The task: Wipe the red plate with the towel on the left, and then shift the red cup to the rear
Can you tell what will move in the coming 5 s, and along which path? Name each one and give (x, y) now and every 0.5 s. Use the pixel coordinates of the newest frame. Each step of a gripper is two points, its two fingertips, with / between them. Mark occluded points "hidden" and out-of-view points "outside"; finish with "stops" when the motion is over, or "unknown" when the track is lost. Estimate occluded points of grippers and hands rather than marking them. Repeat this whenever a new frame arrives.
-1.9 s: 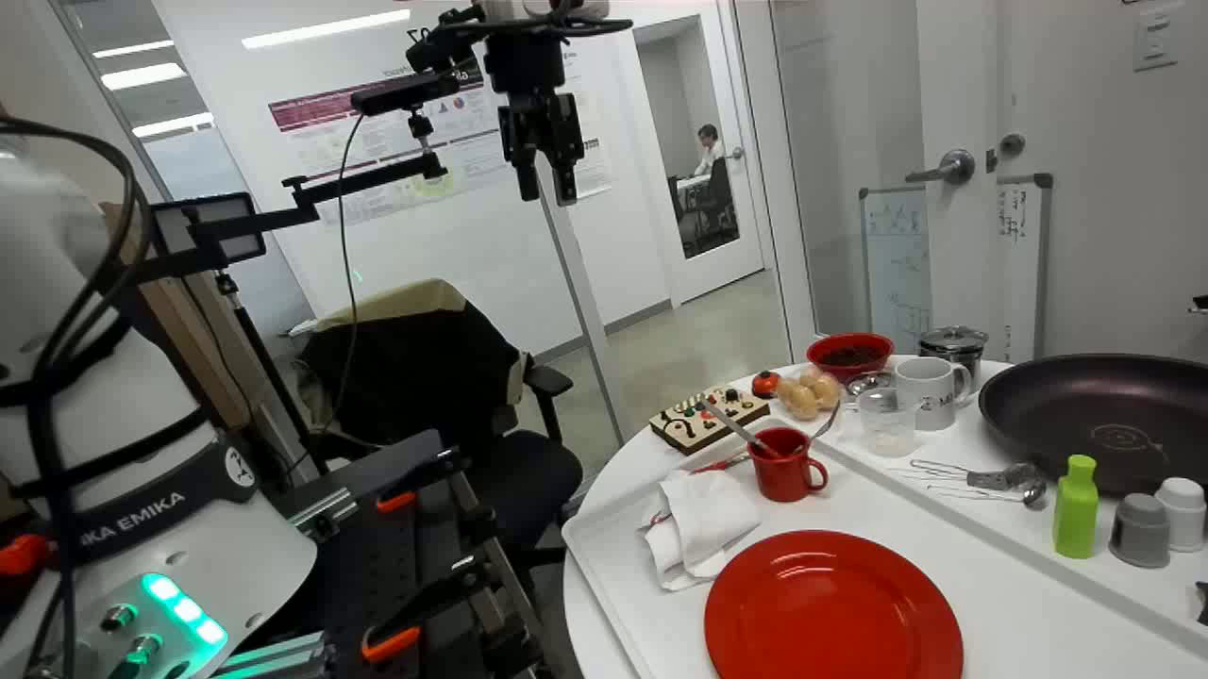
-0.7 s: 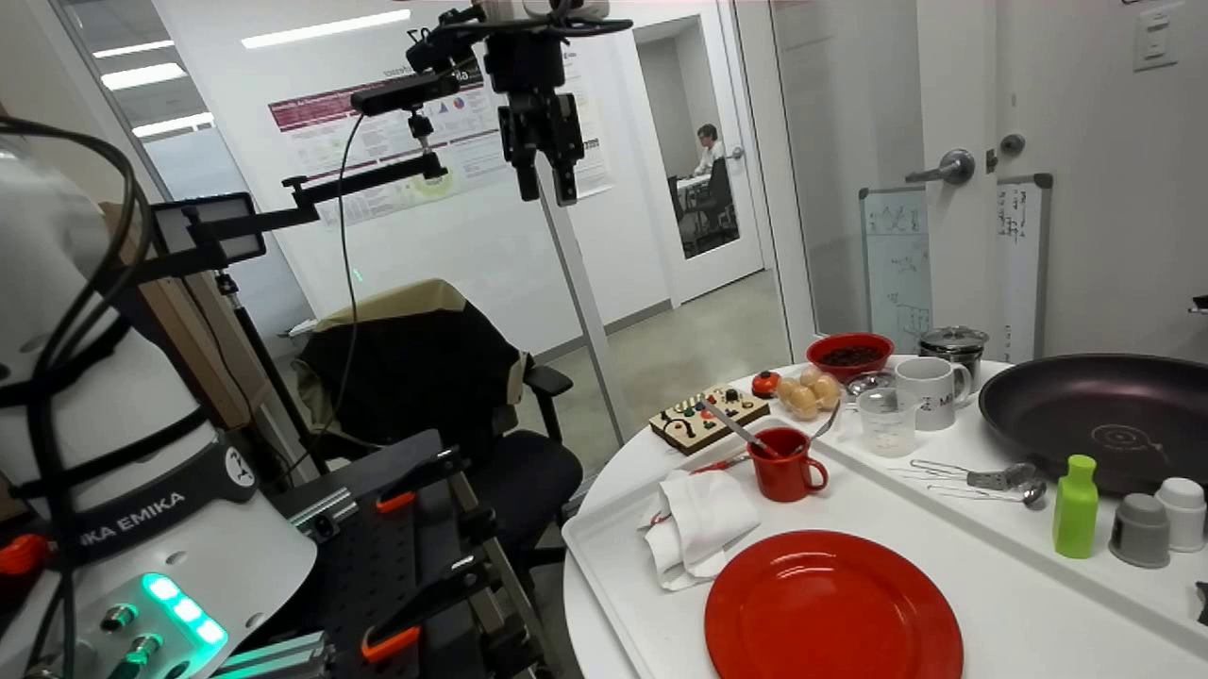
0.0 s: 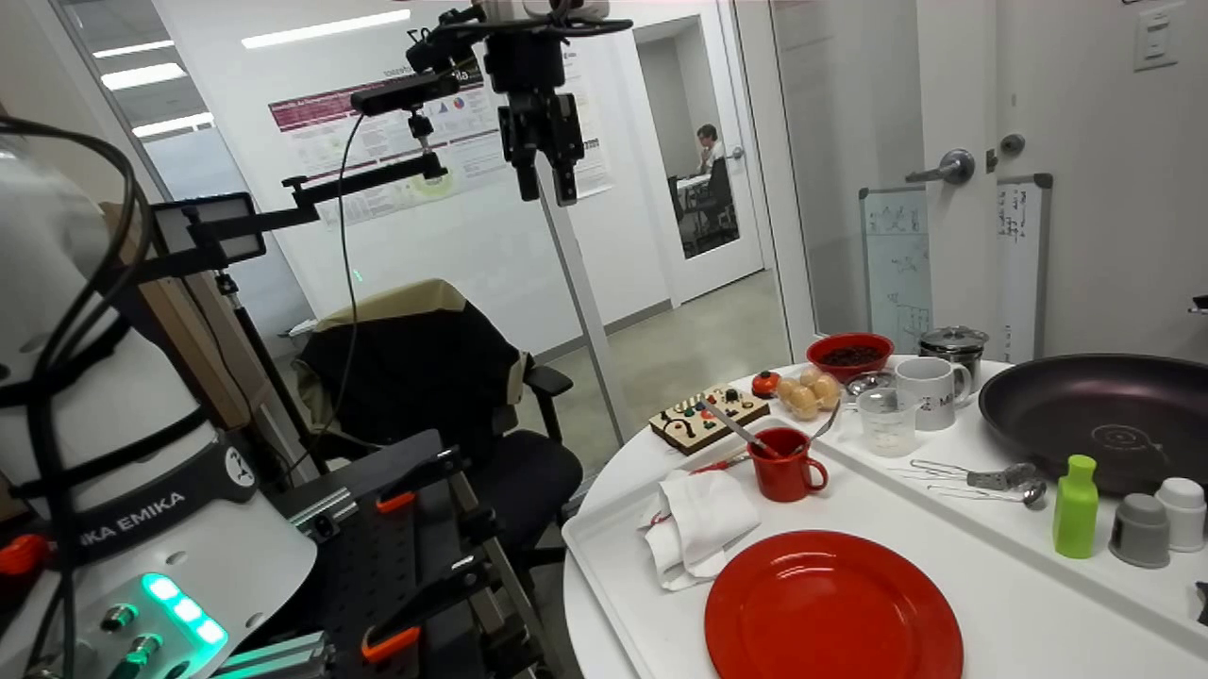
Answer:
gripper: (570, 205)/(535, 201) (572, 205)/(537, 202) (613, 220)/(576, 216) (665, 268)/(622, 262) (682, 339)/(632, 328) (697, 384)/(642, 376) (722, 412)/(666, 405) (732, 411)/(676, 404) (732, 412)/(676, 405) (732, 413)/(676, 405) (719, 425)/(663, 414)

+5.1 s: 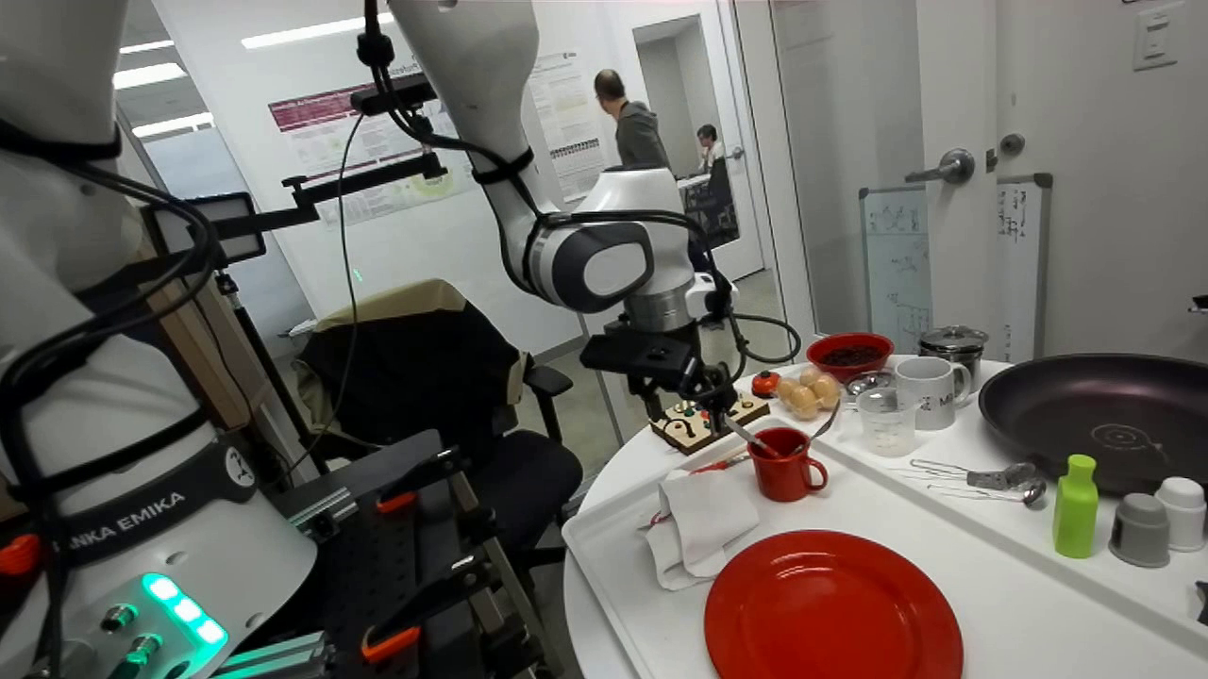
white towel: (698, 526) (698, 526) (698, 526) (698, 526) (698, 526) (698, 528) (700, 527) (702, 524) (719, 517) (756, 504) (780, 539)
gripper: (715, 430)/(660, 419) (701, 469)/(647, 454) (707, 510)/(651, 495) (722, 548)/(664, 535) (720, 542)/(664, 535) (719, 528)/(664, 524) (713, 535)/(685, 532) (704, 531)/(701, 530) (707, 505)/(704, 505) (750, 468)/(746, 468) (775, 506)/(771, 505)

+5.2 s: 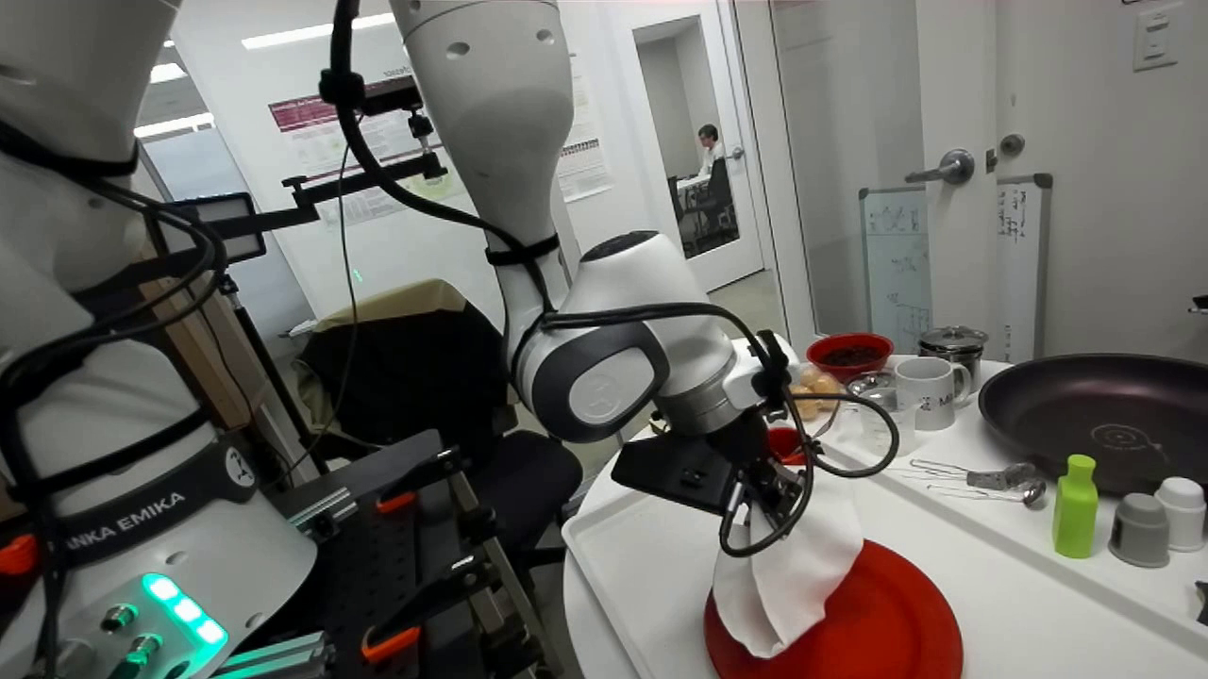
white towel: (787, 562) (782, 591) (778, 597) (791, 583) (818, 587) (855, 609) (820, 586) (806, 575) (851, 598) (839, 590) (810, 580)
red plate: (832, 621) (832, 621) (832, 621) (837, 618) (849, 619) (866, 623) (843, 607) (827, 597) (846, 609) (843, 609) (820, 596)
gripper: (783, 526)/(778, 525) (780, 553)/(776, 551) (772, 565)/(768, 563) (780, 578)/(776, 576) (826, 573)/(822, 571) (873, 611)/(868, 608) (814, 583)/(810, 580) (769, 557)/(765, 555) (862, 596)/(858, 593) (823, 580)/(819, 578) (782, 560)/(778, 558)

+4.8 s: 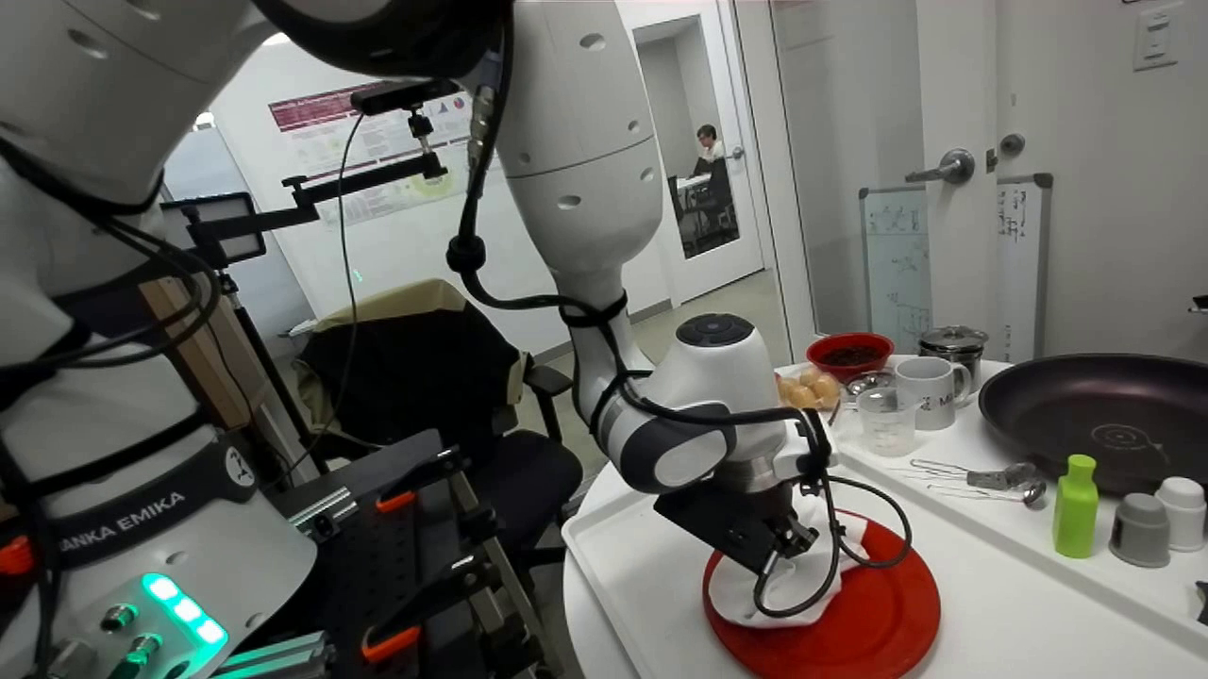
white towel: (789, 564) (842, 603) (871, 581) (908, 552) (981, 528) (1031, 544) (1043, 576) (1055, 609) (1063, 630) stops
gripper: (779, 561)/(775, 559) (831, 578)/(827, 575) (864, 587)/(860, 584) (897, 518)/(892, 515) (970, 493)/(965, 490) (1020, 518)/(1014, 513) (1059, 556)/(1053, 551) (1058, 594)/(1054, 588) (1088, 621)/(1068, 594) (1121, 641)/(1059, 561) (1123, 568)/(1042, 487)

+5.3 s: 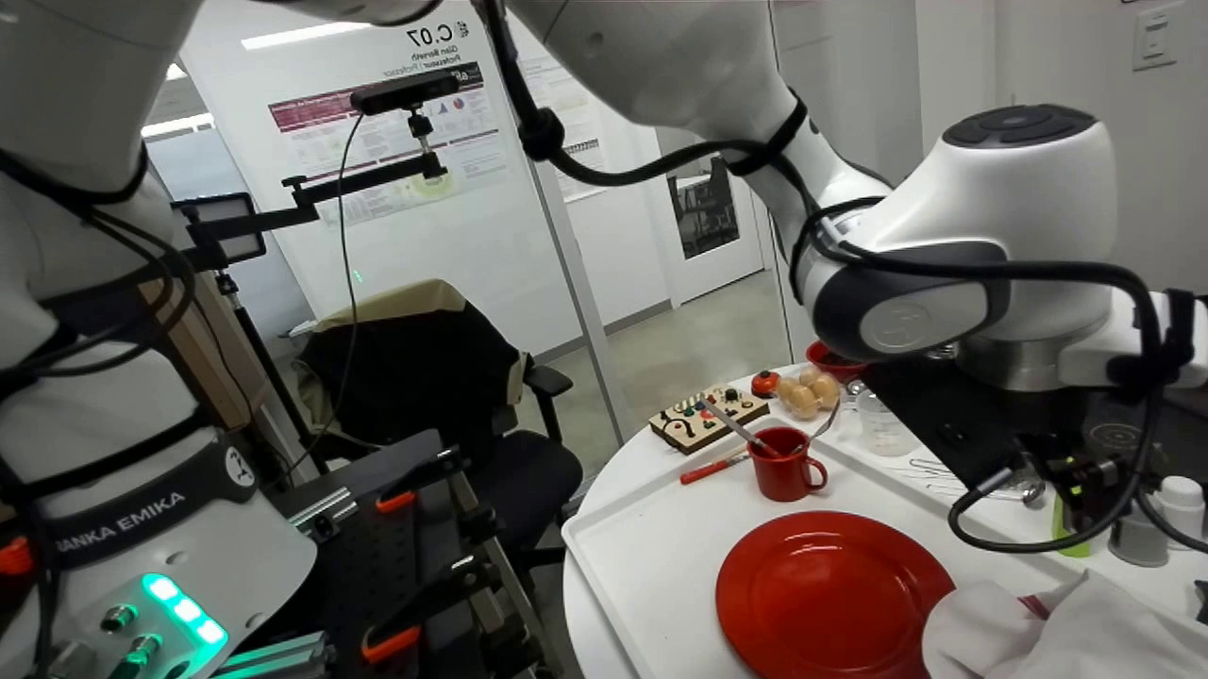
gripper: (1080, 529)/(1000, 460) (975, 497)/(904, 445) (886, 482)/(819, 444) (806, 469)/(745, 443) (750, 462)/(694, 443) (702, 441)/(652, 424) (692, 425)/(645, 408) (703, 427)/(656, 412) (701, 432)/(656, 417) (731, 448)/(683, 434) (766, 450)/(707, 449)

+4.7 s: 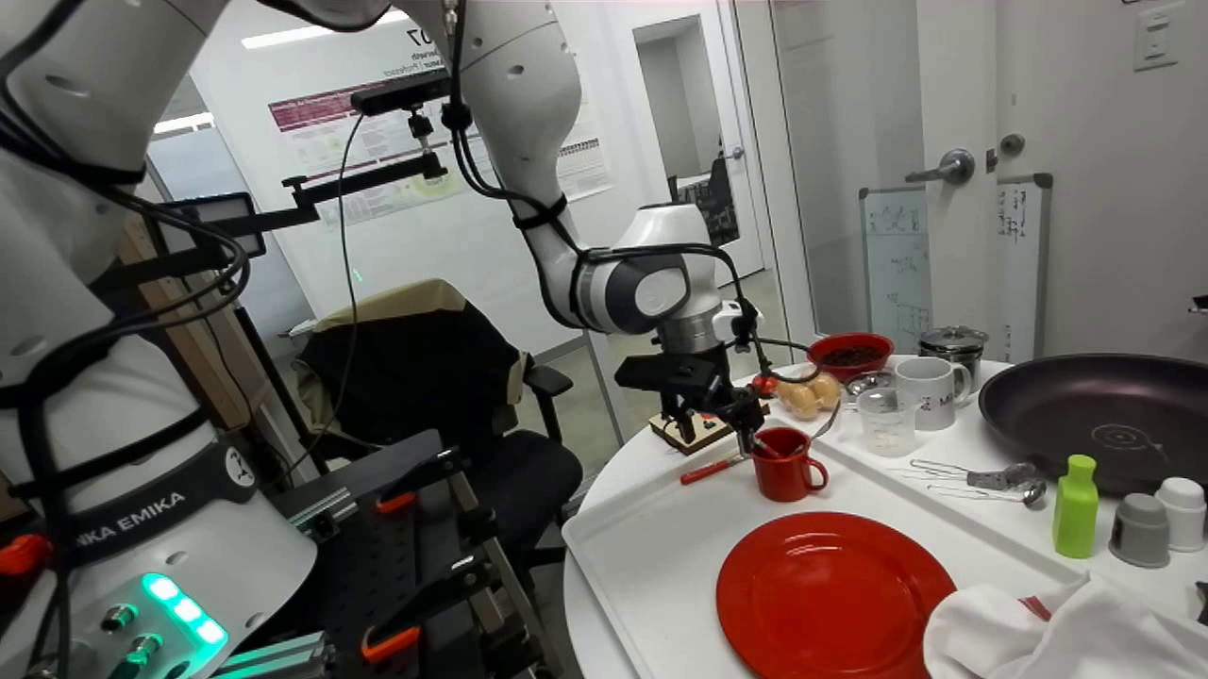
gripper: (744, 451)/(692, 440) (778, 447)/(716, 452) (818, 427)/(754, 450) (832, 405)/(776, 438) (803, 412)/(754, 444) (785, 420)/(742, 451) (785, 429)/(746, 460) (793, 441)/(757, 471) (791, 449)/(757, 478) (787, 462)/(765, 481) (780, 472)/(774, 477)

